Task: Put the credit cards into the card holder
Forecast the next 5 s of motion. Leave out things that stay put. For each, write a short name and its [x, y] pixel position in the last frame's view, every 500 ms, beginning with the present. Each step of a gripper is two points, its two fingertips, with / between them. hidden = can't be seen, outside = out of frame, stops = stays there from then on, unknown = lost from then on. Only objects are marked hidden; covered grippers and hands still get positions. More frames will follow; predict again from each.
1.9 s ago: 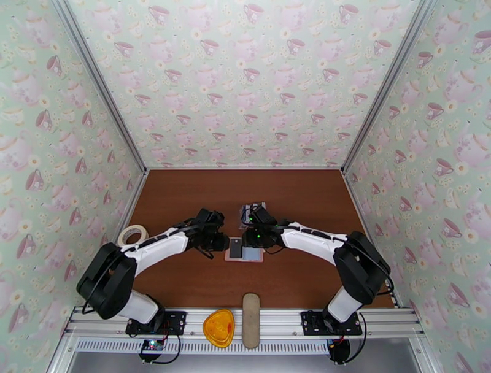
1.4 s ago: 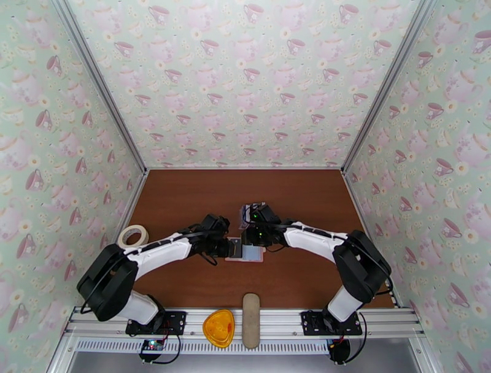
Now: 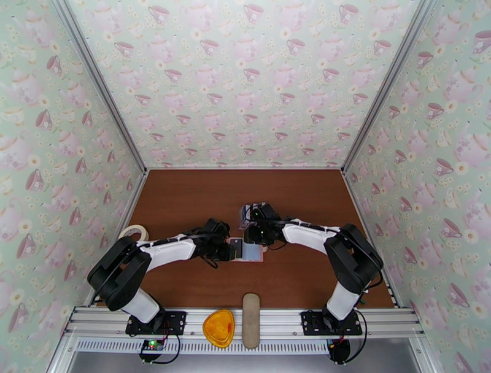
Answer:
left gripper: [236, 254]/[236, 250] [236, 254]/[236, 250] [236, 254]/[236, 250] [236, 254]/[236, 250] [235, 254]/[235, 250] [234, 255]/[234, 251] [233, 253]/[233, 249] [233, 251]/[233, 246] [233, 248]/[233, 243] [233, 243]/[233, 238] [235, 232]/[235, 226]
right gripper: [245, 243]/[245, 236] [244, 243]/[244, 237] [242, 245]/[242, 238] [238, 246]/[238, 239] [237, 246]/[237, 239] [236, 246]/[236, 239] [234, 243]/[234, 237] [235, 241]/[235, 235] [237, 239]/[237, 233] [240, 236]/[240, 230] [252, 226]/[252, 220]

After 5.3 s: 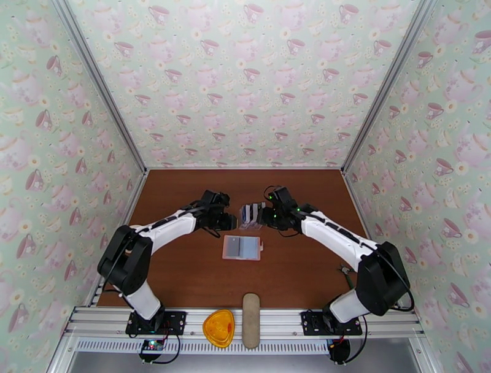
left gripper: [236, 226]/[236, 220] [240, 222]/[240, 216] [243, 219]/[243, 213] stops

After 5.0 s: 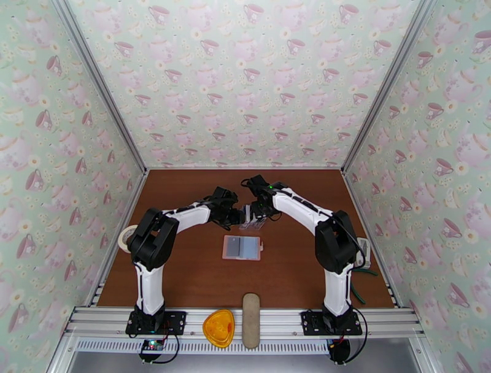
black credit card with lettering: [258, 212] [256, 212] [257, 212] [257, 212] [257, 212] [257, 212] [257, 211] [259, 204] [258, 215] [249, 234] [244, 243]
left gripper: [245, 220]/[245, 215] [245, 220]/[245, 215] [245, 220]/[245, 215] [245, 220]/[245, 215] [245, 220]/[245, 215] [245, 220]/[245, 215] [245, 220]/[245, 215] [242, 217]/[242, 212] [235, 222]/[235, 217] [230, 237]/[230, 232] [229, 245]/[229, 241]
right gripper: [254, 213]/[252, 207] [252, 214]/[250, 207] [252, 215]/[251, 208] [252, 215]/[251, 208] [253, 213]/[251, 207] [254, 212]/[252, 206] [255, 210]/[253, 206] [258, 204]/[257, 200] [259, 215]/[259, 211] [253, 232]/[253, 229] [248, 242]/[248, 239]

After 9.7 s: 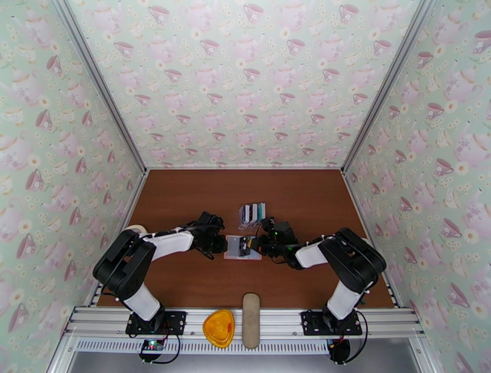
right gripper: [249, 245]/[249, 243] [247, 245]/[247, 243] [246, 246]/[246, 243] [244, 247]/[244, 243] [242, 248]/[242, 243] [240, 248]/[240, 243] [238, 249]/[238, 243] [237, 249]/[237, 243] [239, 247]/[239, 241] [248, 245]/[248, 239] [251, 245]/[251, 239]

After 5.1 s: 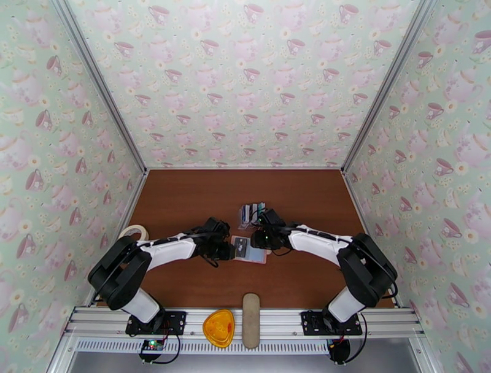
left gripper: [235, 254]/[235, 249] [236, 254]/[236, 249] [237, 254]/[237, 249] [238, 254]/[238, 249] [238, 254]/[238, 249] [237, 254]/[237, 249] [234, 254]/[234, 250] [234, 251]/[234, 246] [236, 238]/[236, 233] [234, 222]/[234, 216] [236, 218]/[236, 212]
right gripper: [251, 245]/[251, 239] [251, 246]/[251, 240] [248, 246]/[248, 240] [243, 246]/[243, 241] [238, 246]/[238, 240] [238, 241]/[238, 235] [240, 236]/[241, 230] [246, 234]/[247, 228] [253, 224]/[253, 217] [256, 213]/[256, 206] [256, 210]/[256, 203]

